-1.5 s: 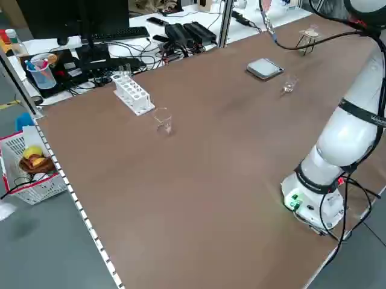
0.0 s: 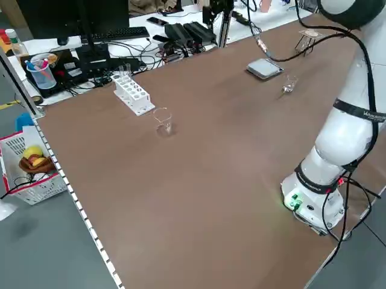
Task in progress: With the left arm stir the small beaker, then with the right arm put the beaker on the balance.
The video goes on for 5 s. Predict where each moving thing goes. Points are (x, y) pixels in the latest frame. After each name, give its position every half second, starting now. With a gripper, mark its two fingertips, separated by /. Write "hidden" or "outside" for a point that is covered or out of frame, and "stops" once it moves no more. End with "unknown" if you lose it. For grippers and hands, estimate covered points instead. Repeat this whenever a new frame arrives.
left gripper: (209, 28)/(226, 22) (232, 39)/(246, 30) (255, 51)/(266, 39) (268, 60)/(278, 48) (276, 67)/(285, 56) (283, 75)/(292, 65) (285, 78)/(294, 68) (286, 79)/(294, 70) (287, 79)/(294, 71) (287, 79)/(294, 72) (288, 78)/(292, 74)

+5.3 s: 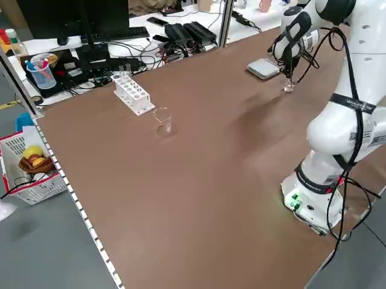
glass stirring rod: (288, 82) (289, 81) (289, 79) (291, 77) (293, 75) (294, 72) (294, 73) stops
left gripper: (288, 78)/(291, 76) (290, 75)/(292, 74) (291, 73)/(294, 72) (293, 71)/(295, 70) stops

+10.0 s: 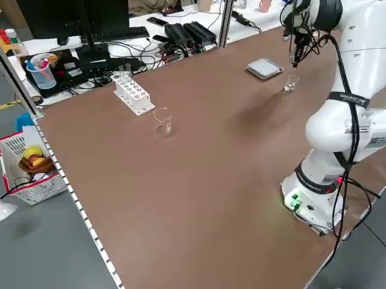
glass stirring rod: (292, 73) (293, 72) (294, 70) (295, 67) (296, 57) (297, 48) (254, 59) (211, 71) (175, 89) (155, 109) (153, 107)
left gripper: (294, 67)/(296, 66) (295, 66)/(297, 65) (296, 65)/(298, 64) (297, 62)/(299, 61) (297, 52)/(300, 51) (298, 42)/(300, 41) (254, 54)/(256, 53) (209, 66)/(212, 65) (173, 83)/(176, 82) (152, 103)/(155, 102) (150, 102)/(153, 101)

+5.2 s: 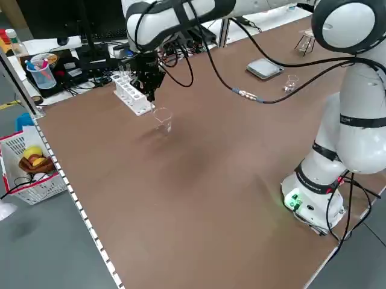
glass stirring rod: (152, 107) (156, 107) (160, 108) (163, 113) (164, 117) (162, 120) (161, 122) stops
left gripper: (150, 101)/(153, 100) (153, 102)/(156, 100) (157, 102)/(160, 101) (160, 107)/(163, 106) (160, 111)/(163, 110) (156, 113)/(161, 111) (153, 115)/(158, 113) (149, 111)/(154, 109) (155, 83)/(166, 80) (162, 54)/(178, 51) (168, 25)/(190, 22)

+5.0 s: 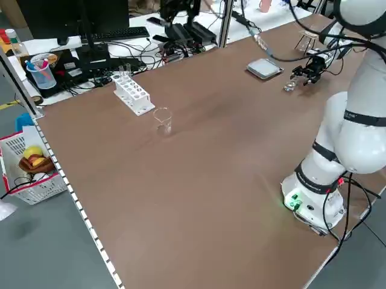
small glass beaker: (290, 84) (290, 84) (290, 84) (291, 85) (291, 85) (291, 85) (291, 83) (288, 72) (285, 61) (282, 53) (277, 55)
left gripper: (168, 25)/(190, 22) outside outside (201, 14)/(220, 7) (202, 14)/(221, 8) (203, 14)/(222, 8) (203, 13)/(222, 8) (203, 11)/(222, 6) (203, 8)/(222, 4) (202, 6)/(221, 2) (199, 8)/(218, 2)
right gripper: (291, 78)/(304, 85) (290, 79)/(303, 86) (289, 80)/(303, 87) (289, 81)/(302, 88) (288, 81)/(300, 88) (287, 82)/(297, 88) (286, 80)/(294, 86) (283, 69)/(292, 75) (281, 59)/(289, 64) (278, 50)/(285, 55) (273, 51)/(280, 57)

